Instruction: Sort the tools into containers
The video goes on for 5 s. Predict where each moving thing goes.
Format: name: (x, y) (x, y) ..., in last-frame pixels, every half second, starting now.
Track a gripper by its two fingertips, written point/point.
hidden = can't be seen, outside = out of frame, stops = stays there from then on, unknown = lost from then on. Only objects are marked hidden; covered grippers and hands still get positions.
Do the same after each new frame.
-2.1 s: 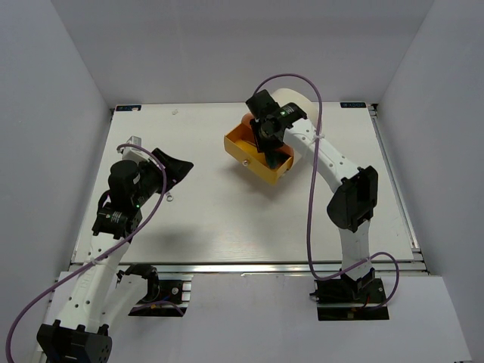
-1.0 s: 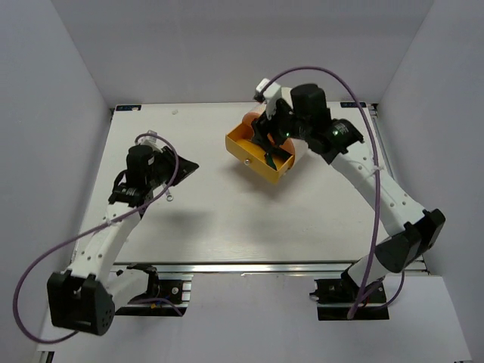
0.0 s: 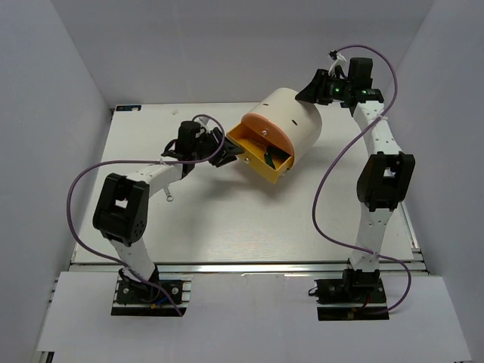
yellow drawer: (260, 151) (269, 143) stops
grey-green drawer: hidden (268, 159) (268, 159) (268, 159) (268, 159) (268, 159) (259, 166) (256, 168) stops
robot's left gripper: (237, 157)/(243, 151) (254, 144)/(255, 143) (253, 150)/(258, 145) (249, 157)/(253, 153) (256, 164)/(261, 160) (260, 164)/(262, 162) (247, 182)/(250, 181) (237, 186)/(246, 182) (197, 161)/(197, 161) (160, 193)/(172, 188) (157, 187)/(167, 184)
robot's right gripper: (295, 98)/(302, 99) (297, 98)/(302, 99) (296, 100)/(302, 100) (296, 100)/(302, 101) (296, 100)/(302, 101) (297, 101)/(302, 102) (297, 102)/(303, 103) (295, 104)/(308, 106) (317, 99)/(333, 99) (320, 87)/(322, 86) (310, 114)/(311, 113)

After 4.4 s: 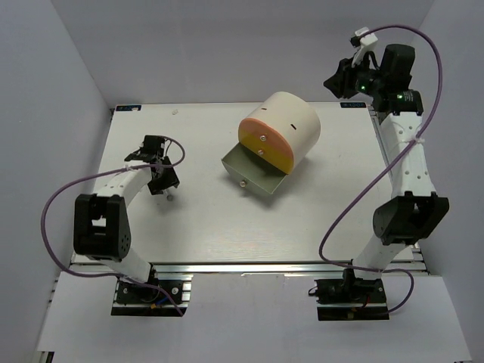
silver wrench: (163, 181) (162, 181) (162, 181) (170, 182) (186, 180) (191, 178) (189, 180) (190, 180) (190, 181) (190, 187) (192, 192)
robot's left gripper: (163, 191)/(175, 186) (156, 188)/(167, 184) (159, 181)/(162, 180) (164, 184)/(166, 183) (175, 173)/(175, 173) (185, 177)/(194, 172) (182, 176)/(189, 173) (185, 179)/(191, 177) (188, 179)/(190, 178) (187, 183)/(189, 183) (187, 187)/(189, 186)
robot's right gripper: (324, 83)/(330, 80) (309, 114)/(311, 113) (310, 115)/(312, 114) (311, 116)/(313, 115) (311, 120)/(312, 118) stops

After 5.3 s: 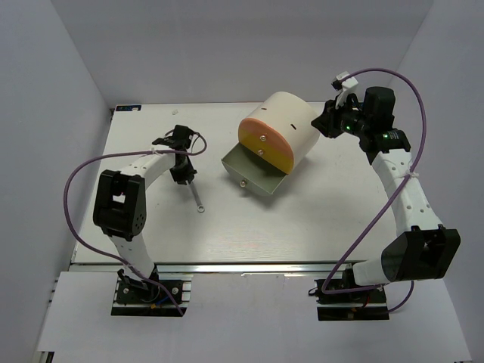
robot's left gripper: (187, 183)/(188, 183) (191, 180)/(191, 180) (193, 187)/(200, 183) (201, 189)/(204, 188) (201, 189)/(203, 188) (200, 189)/(202, 188) (197, 190)/(201, 189) (196, 189)/(199, 188) (194, 190)/(196, 190) stops

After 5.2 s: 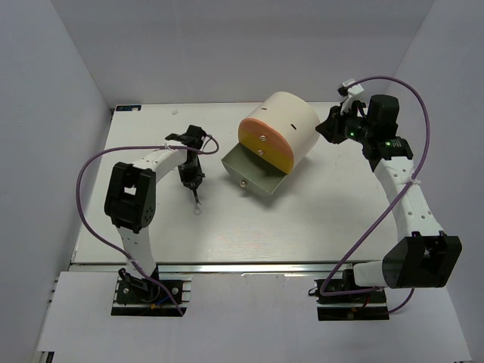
silver wrench: (194, 188) (195, 182) (200, 176) (214, 170) (234, 165) (257, 165) (259, 167) (260, 169) (261, 171) hidden hidden
grey-green drawer: (255, 169) (255, 169) (255, 169) (255, 169) (255, 169) (255, 169) (255, 169) (255, 169) (256, 168) (267, 161) (268, 159)
robot's left gripper: (192, 188)/(195, 187) (194, 181)/(196, 181) (198, 175)/(201, 174) (211, 164)/(213, 163) (233, 164)/(236, 162) (255, 163)/(258, 161) (255, 152)/(255, 152) (213, 199)/(218, 193) (234, 185)/(241, 178) (249, 166)/(254, 160) (235, 175)/(240, 170)
robot's right gripper: (317, 127)/(319, 125) (317, 127)/(319, 126) (316, 129)/(319, 128) (316, 130)/(318, 129) (316, 132)/(319, 130) (319, 135)/(322, 134) (320, 137)/(323, 136) (307, 113)/(324, 106) (300, 101)/(309, 102) (302, 102)/(306, 102) (305, 106)/(317, 107)

